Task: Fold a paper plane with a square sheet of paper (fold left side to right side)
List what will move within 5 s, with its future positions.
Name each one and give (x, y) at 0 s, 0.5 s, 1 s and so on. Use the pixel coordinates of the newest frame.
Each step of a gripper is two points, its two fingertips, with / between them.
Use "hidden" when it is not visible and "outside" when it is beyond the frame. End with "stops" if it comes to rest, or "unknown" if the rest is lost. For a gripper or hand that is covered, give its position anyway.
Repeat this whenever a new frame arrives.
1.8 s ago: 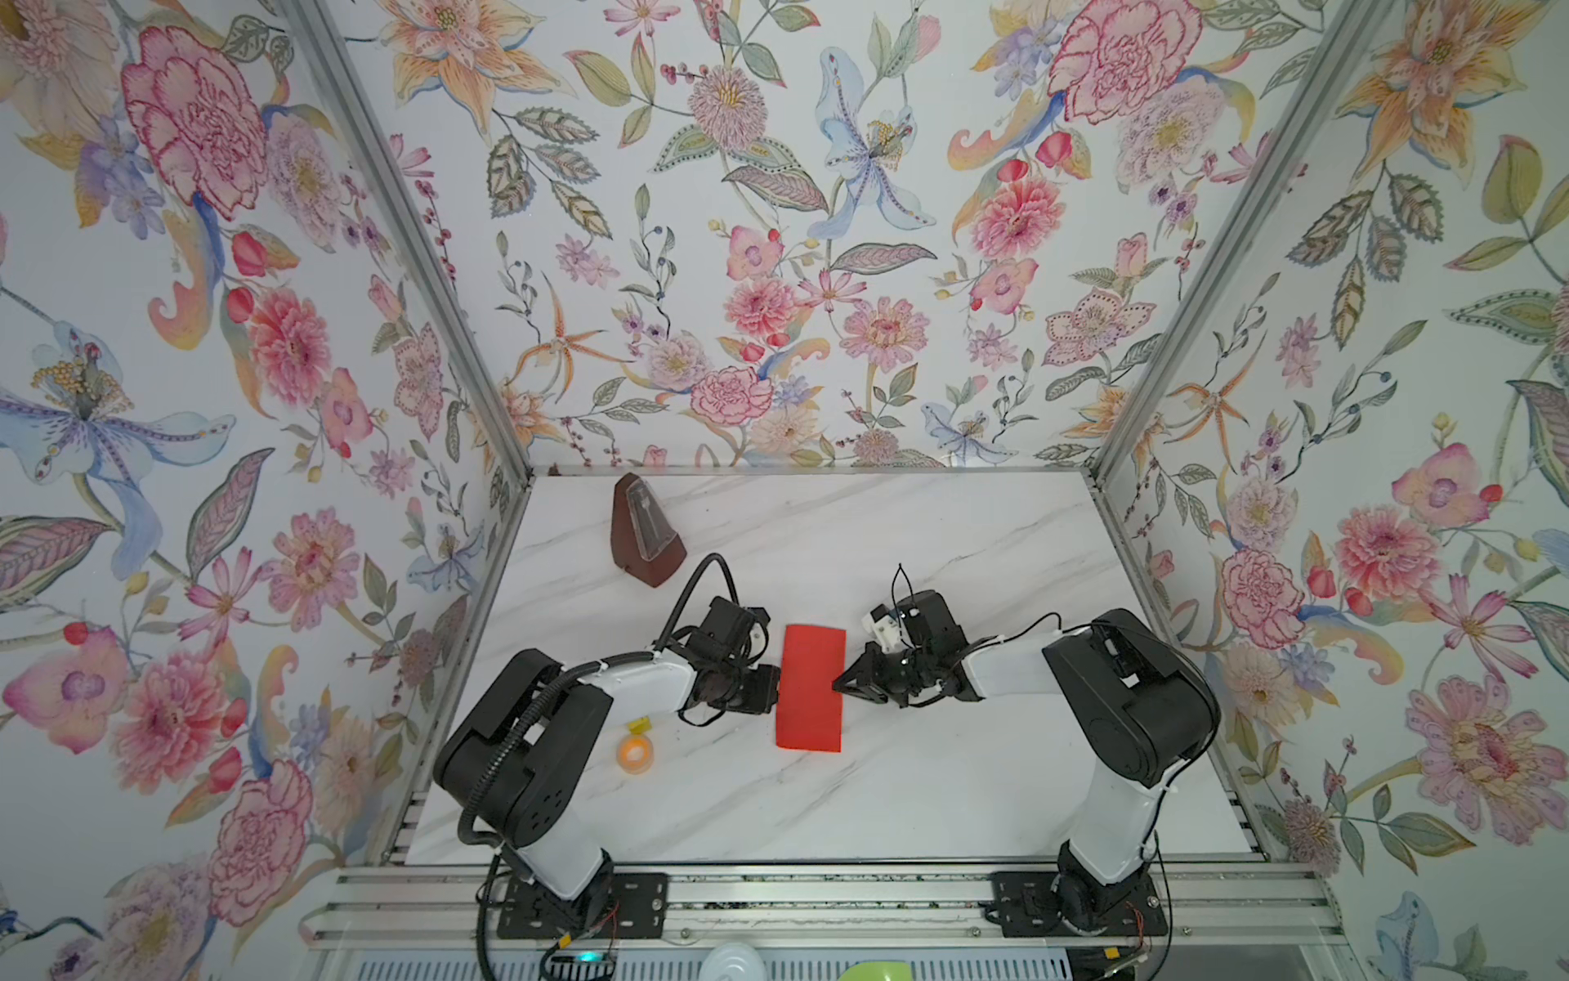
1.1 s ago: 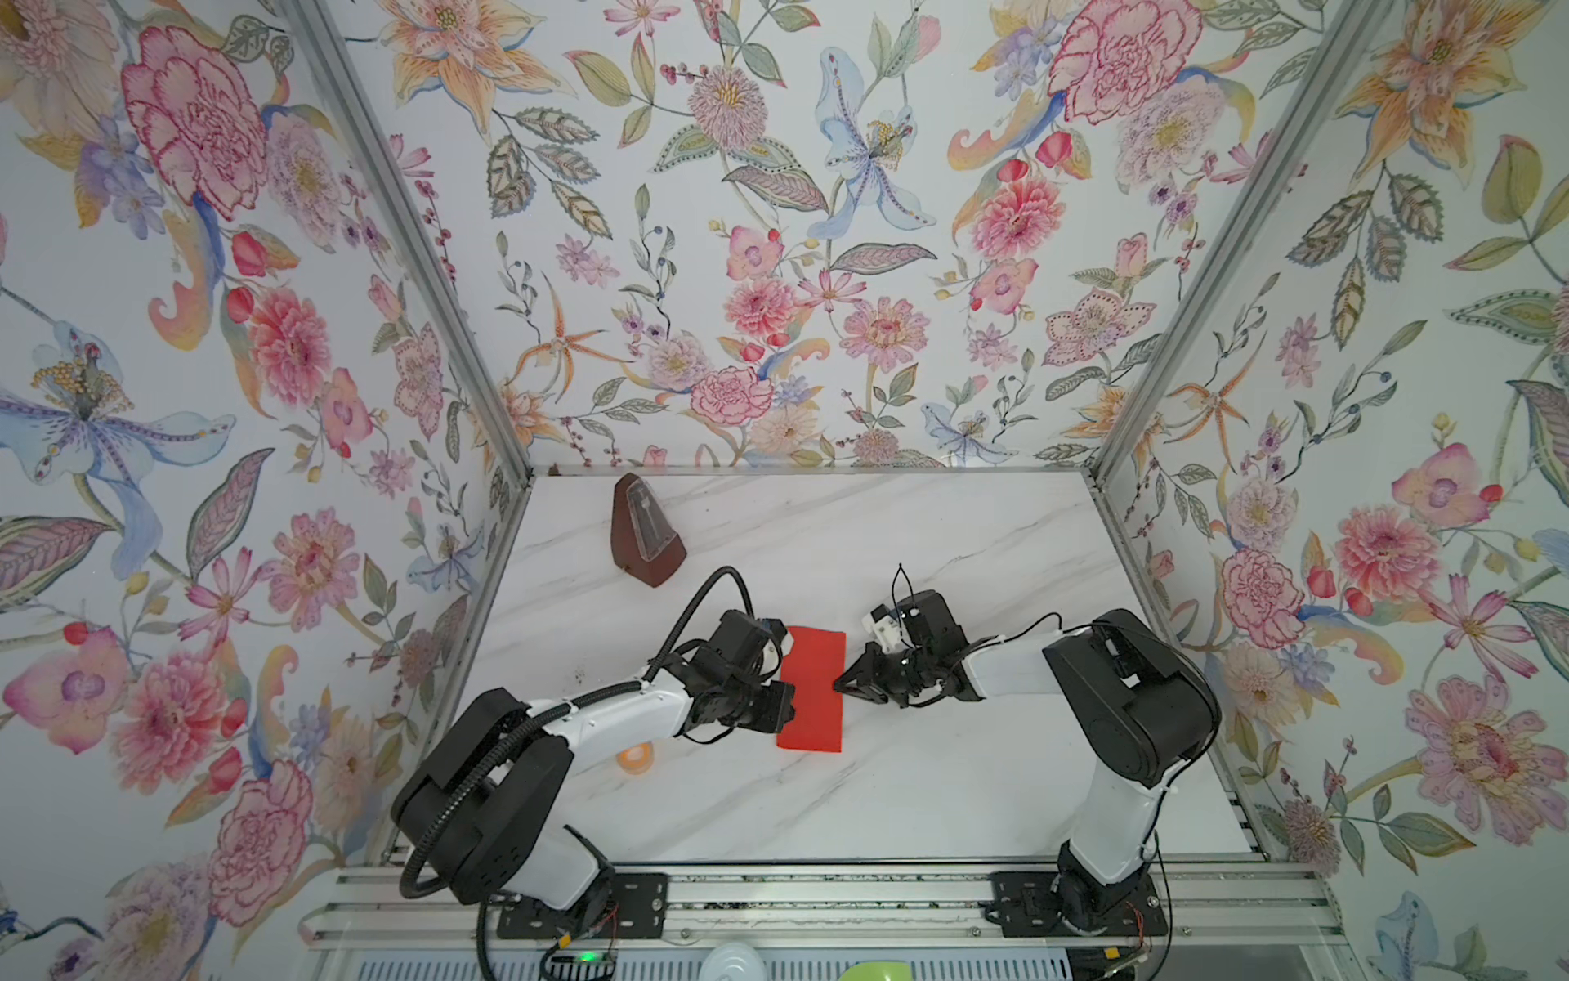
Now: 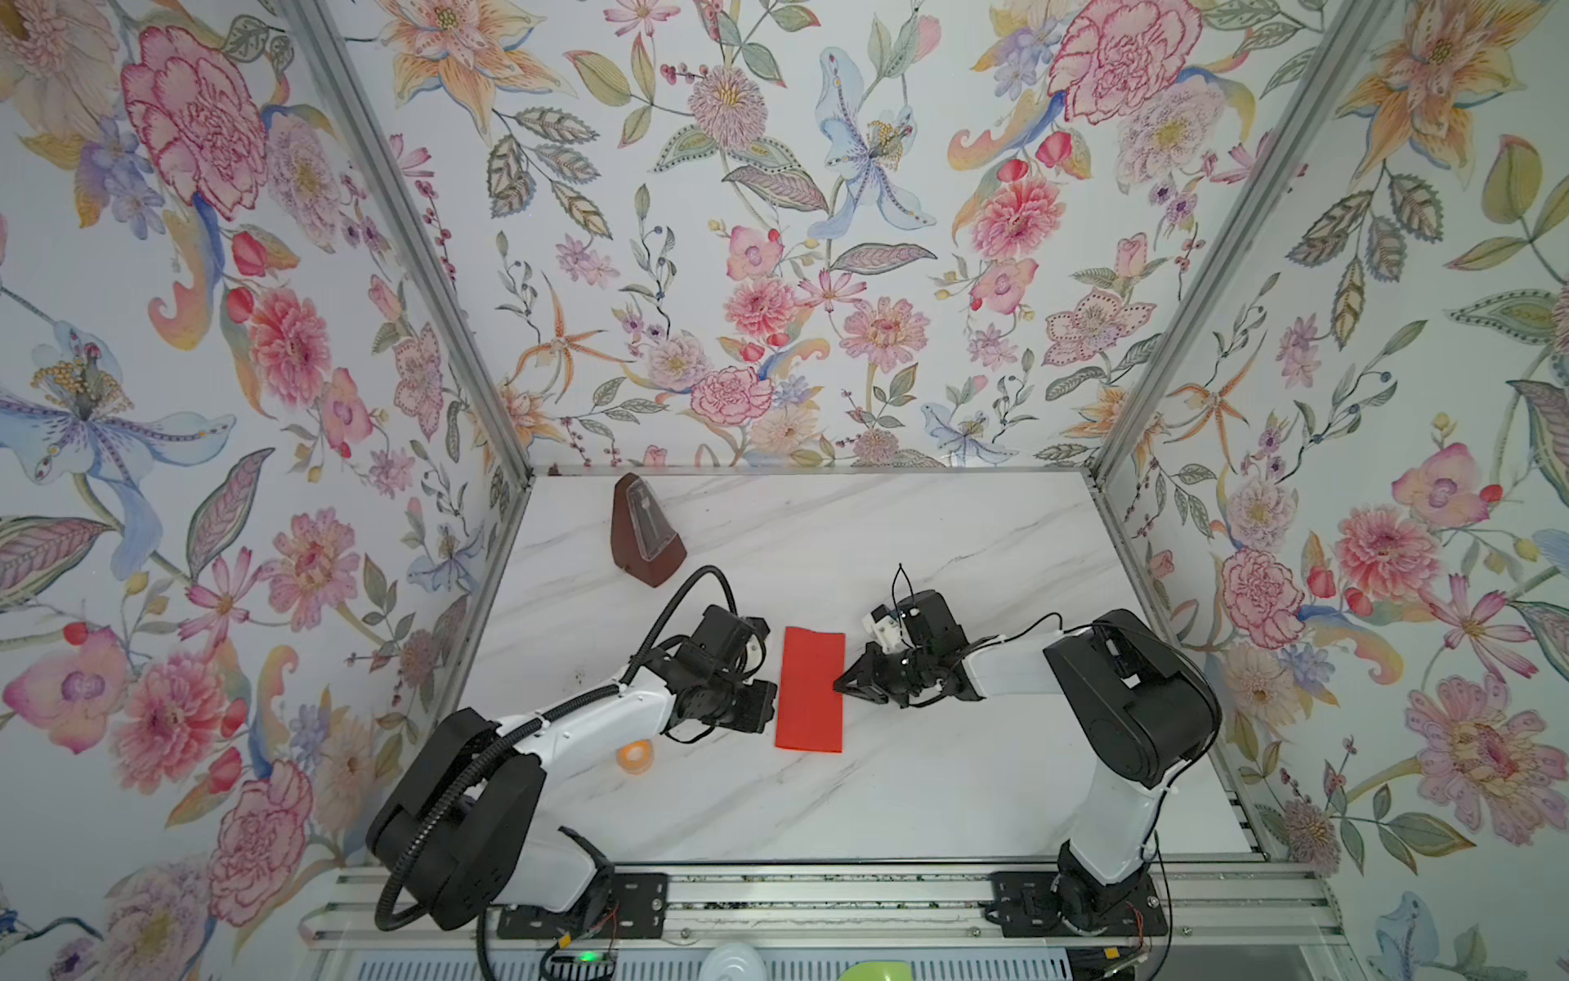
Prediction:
robot's left gripper: (772, 717)/(772, 717) (817, 720)/(830, 728) (834, 730)/(854, 753) (829, 727)/(843, 744) (830, 731)/(840, 742) (833, 734)/(838, 740) (830, 735)/(838, 744) (832, 739)/(832, 739) (838, 727)/(838, 727) (860, 714)/(860, 714) (872, 695)/(872, 695)
robot's right gripper: (836, 688)/(836, 688) (840, 690)/(840, 690) (840, 691)/(840, 691) (840, 691)/(840, 691) (840, 691)/(840, 691) (840, 691)/(840, 691) (841, 692)/(841, 692) (841, 692)/(841, 692) (851, 683)/(863, 690) (896, 681)/(902, 684) (873, 702)/(873, 702)

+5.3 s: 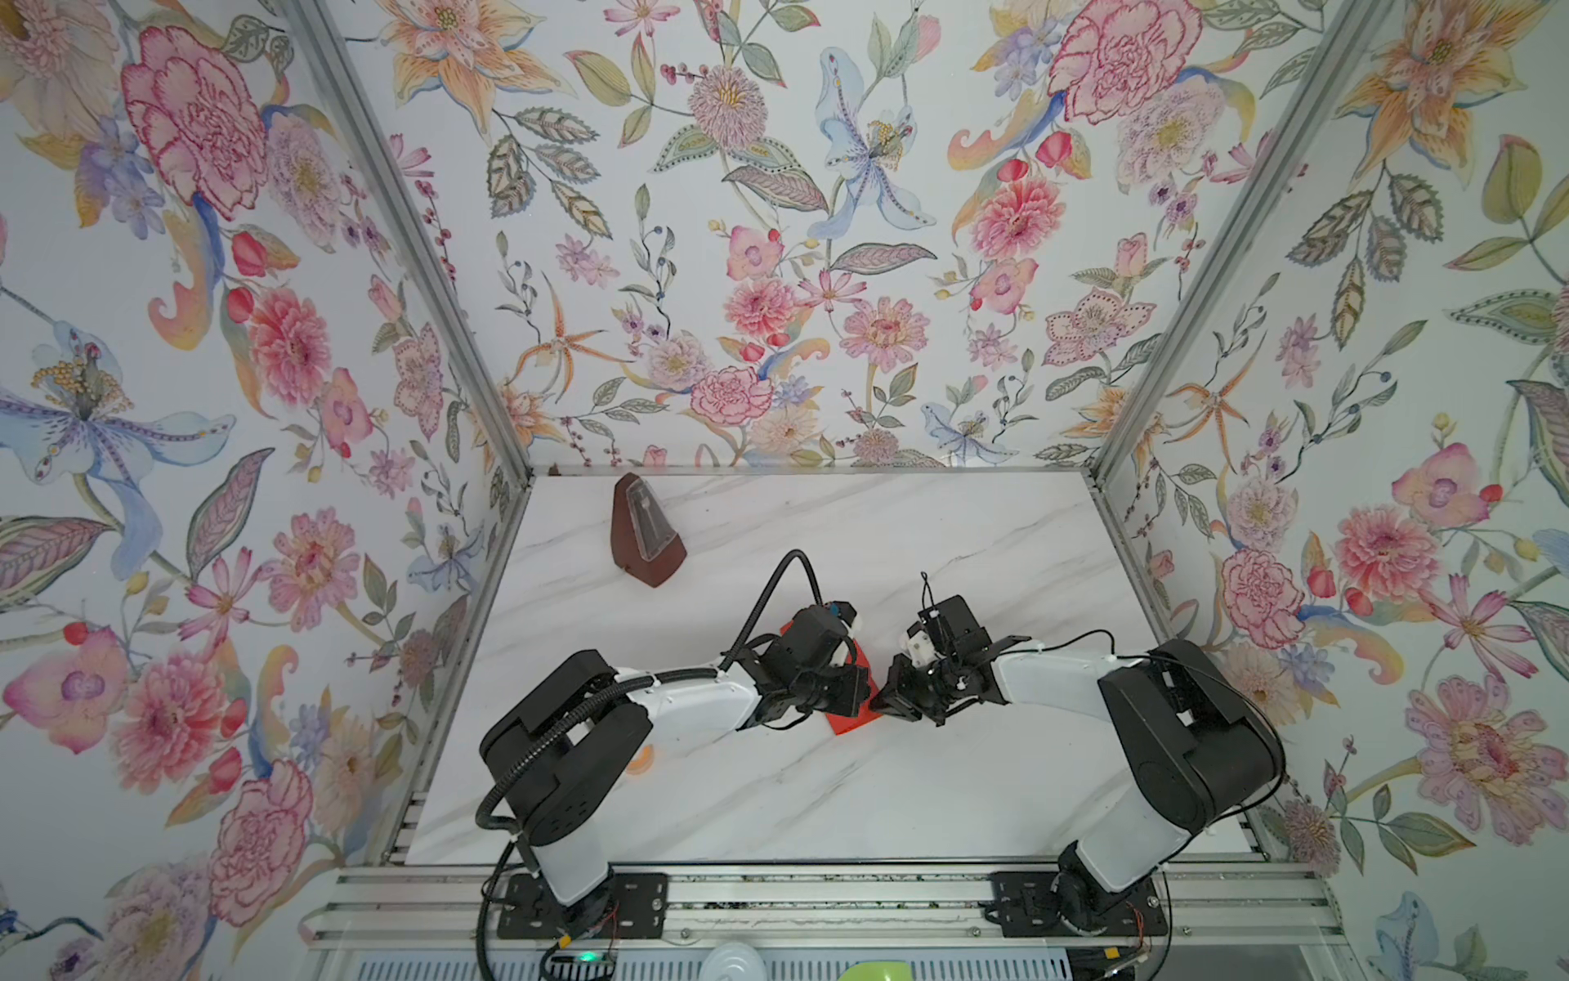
robot's left gripper: (868, 691)/(868, 691) (843, 691)/(843, 691) (824, 691)/(824, 691) (821, 689)/(821, 689) (818, 691)/(818, 691) (812, 698)/(812, 698) stops
robot's right gripper: (871, 707)/(871, 707) (869, 707)/(869, 707) (869, 706)/(869, 706) (868, 706)/(868, 706) (843, 686)/(854, 694) (832, 686)/(843, 695) (824, 693)/(832, 701) stops

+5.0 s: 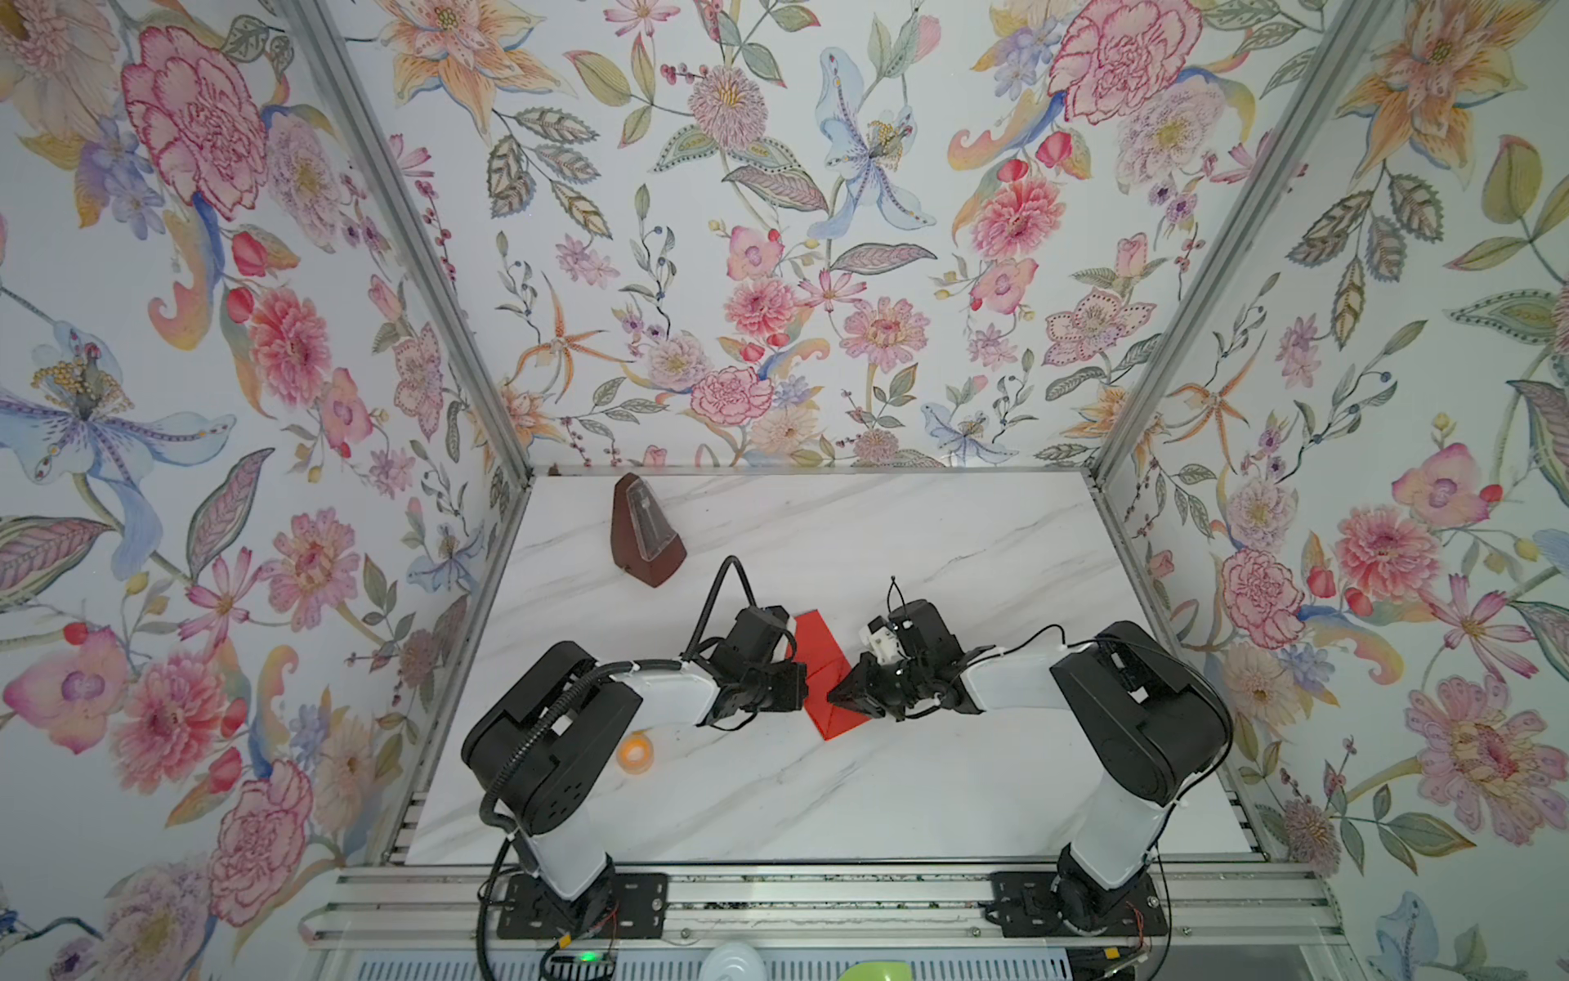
red paper sheet: (821, 674) (821, 674) (821, 674) (821, 674) (821, 674) (826, 674) (834, 674) (849, 684) (860, 696) (859, 700) (842, 713)
robot's left gripper: (805, 691)/(805, 691) (787, 682)/(798, 682) (817, 678)/(820, 678) (814, 692)/(814, 692) (813, 692)/(813, 692) (813, 692)/(813, 692) (816, 689)/(816, 689) (836, 693)/(836, 693) (841, 698)/(841, 698) (839, 696)/(839, 696) (820, 673)/(821, 673)

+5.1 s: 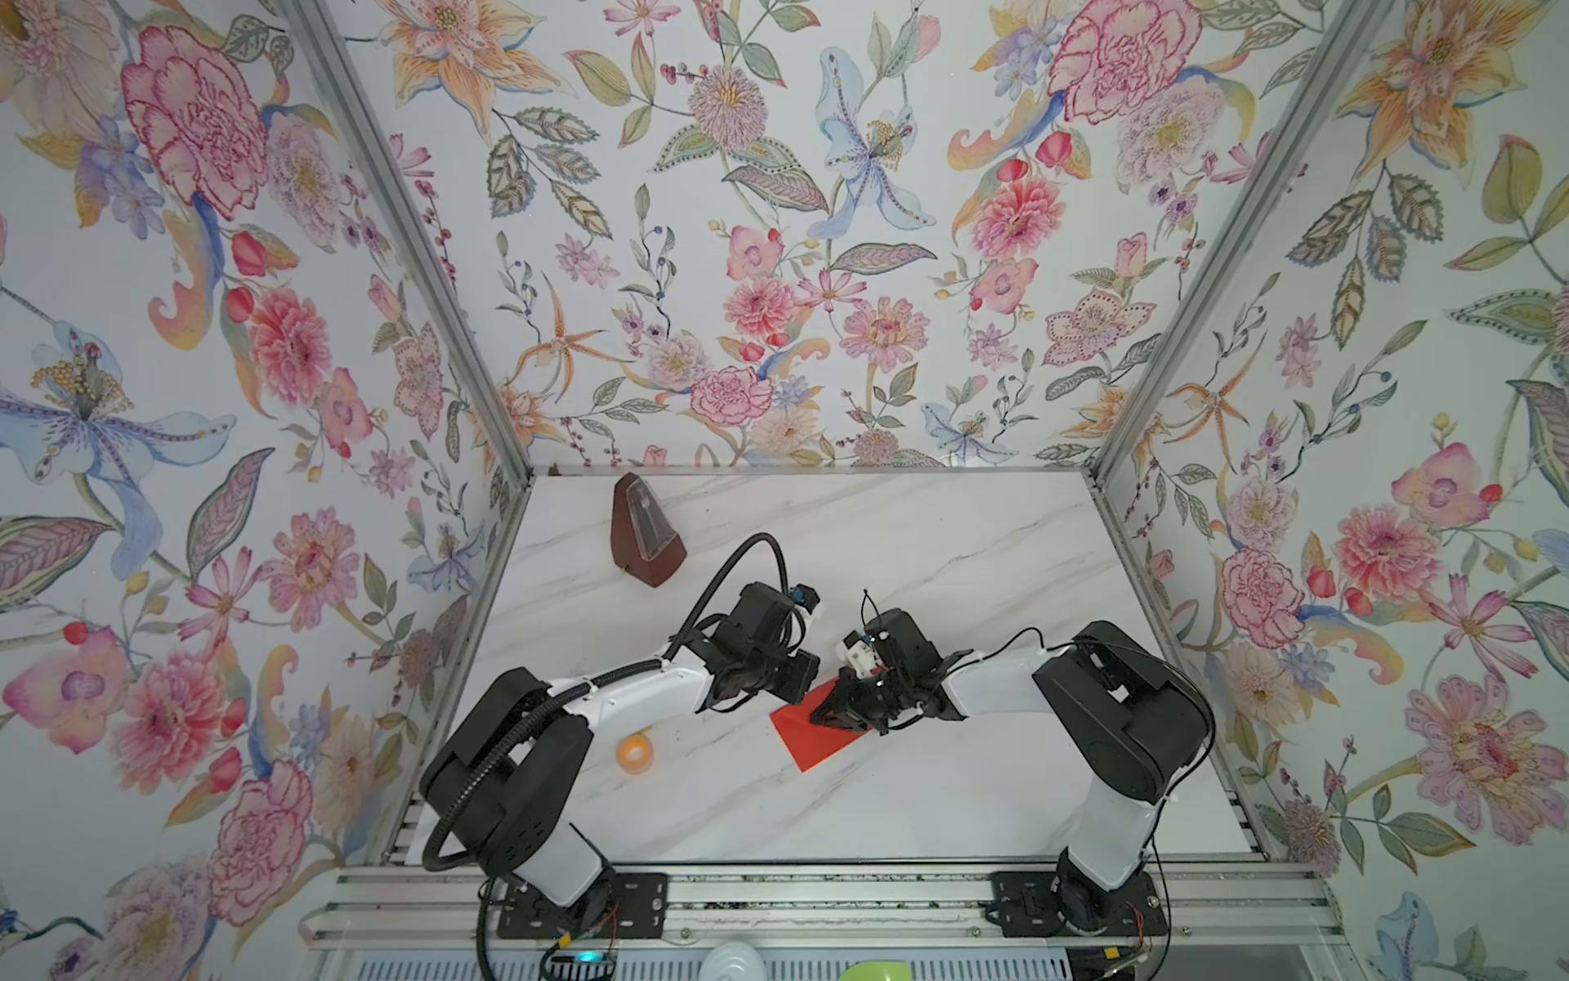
robot's left gripper: (815, 674)/(815, 674) (808, 710)/(808, 710) (803, 718)/(803, 718) (796, 716)/(796, 716) (754, 718)/(754, 718) (779, 688)/(779, 688) (790, 707)/(790, 707) (792, 705)/(792, 705) (791, 704)/(791, 704) (787, 704)/(787, 704) (772, 720)/(772, 720)
robot's right gripper: (812, 721)/(812, 721) (808, 719)/(808, 719) (807, 719)/(807, 719) (807, 719)/(808, 719) (808, 718)/(808, 718) (808, 717)/(808, 718) (807, 714)/(810, 715) (808, 715)/(811, 717) (833, 725)/(833, 725) (859, 736)/(859, 736) (856, 714)/(864, 716)

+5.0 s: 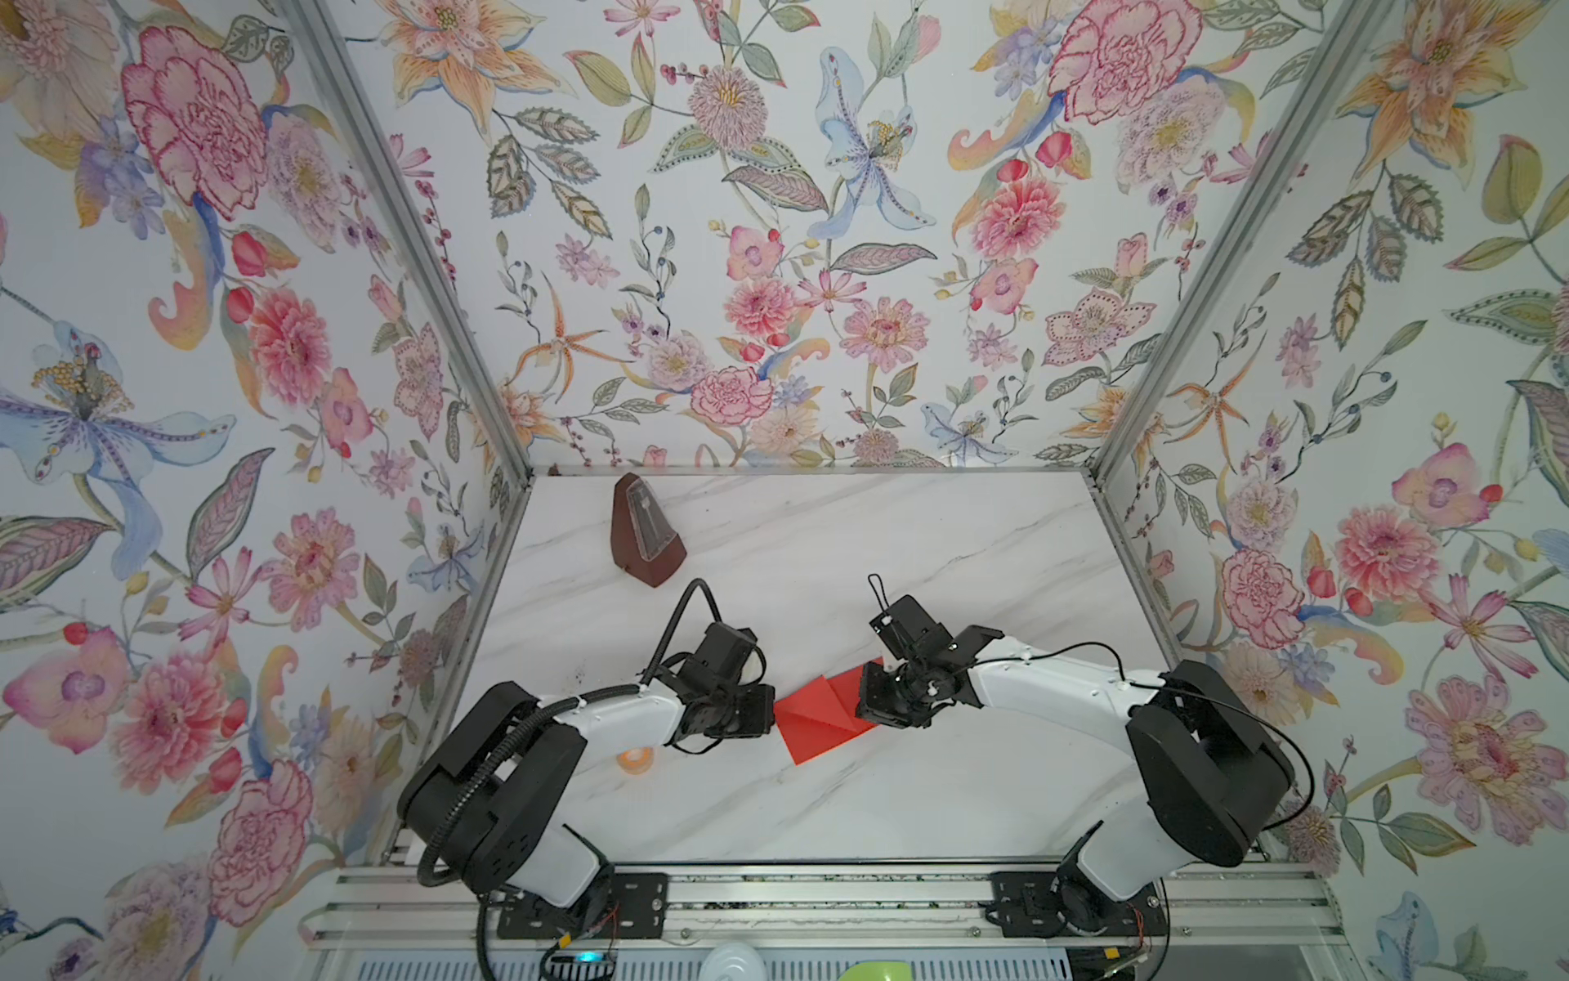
robot's left gripper: (772, 720)/(772, 720) (772, 717)/(772, 717) (780, 672)/(795, 673) (782, 696)/(795, 699) (798, 726)/(802, 725) (806, 735)/(809, 734) (804, 731)/(814, 729) (778, 658)/(797, 653) (791, 654)/(812, 648) (808, 699)/(821, 696) (811, 700)/(812, 699)

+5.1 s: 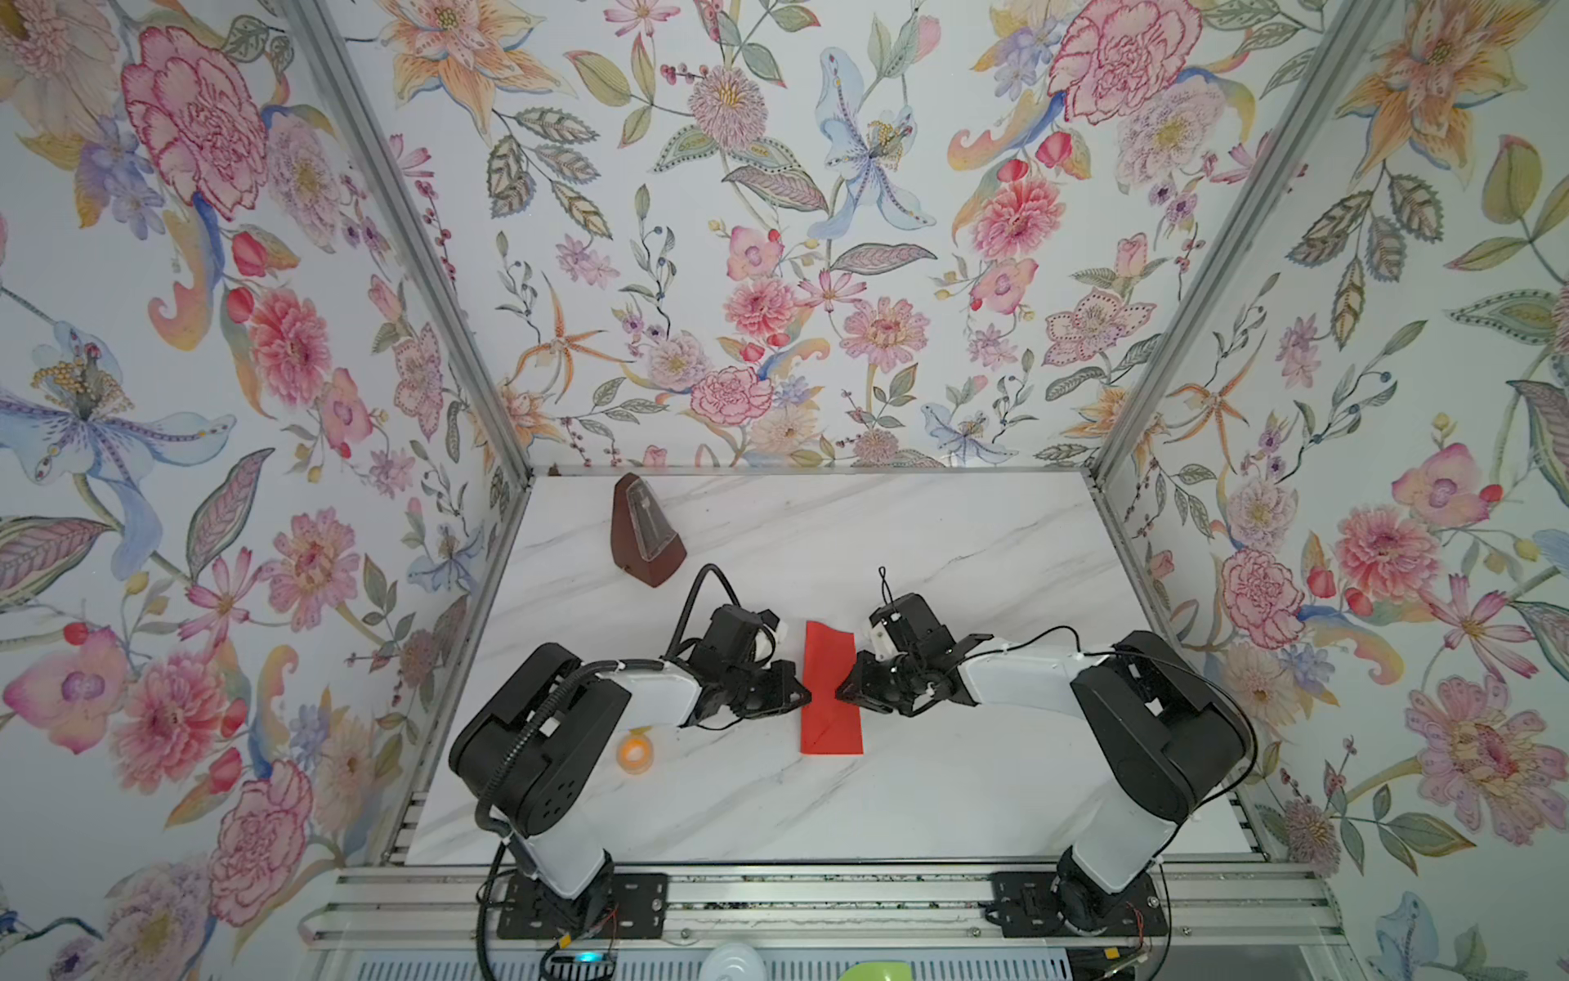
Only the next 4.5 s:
red paper sheet: (829, 689) (762, 620) (802, 674) (814, 677) (811, 672) (807, 674) (801, 691) stops
robot's left gripper: (810, 698)/(810, 698) (762, 640)/(762, 640) (807, 679)/(816, 684) (810, 653)/(846, 664) (775, 655)/(799, 661) (792, 698)/(813, 701) (790, 709)/(825, 711) (763, 692)/(793, 691) (760, 685)/(790, 683) (754, 682)/(784, 681)
robot's right gripper: (837, 695)/(844, 698) (875, 670)/(886, 676) (915, 667)/(926, 674) (891, 675)/(906, 684) (860, 660)/(877, 672) (824, 625)/(835, 631) (794, 649)/(815, 651) (836, 658)/(861, 648) (841, 743)/(862, 707) (833, 734)/(840, 719)

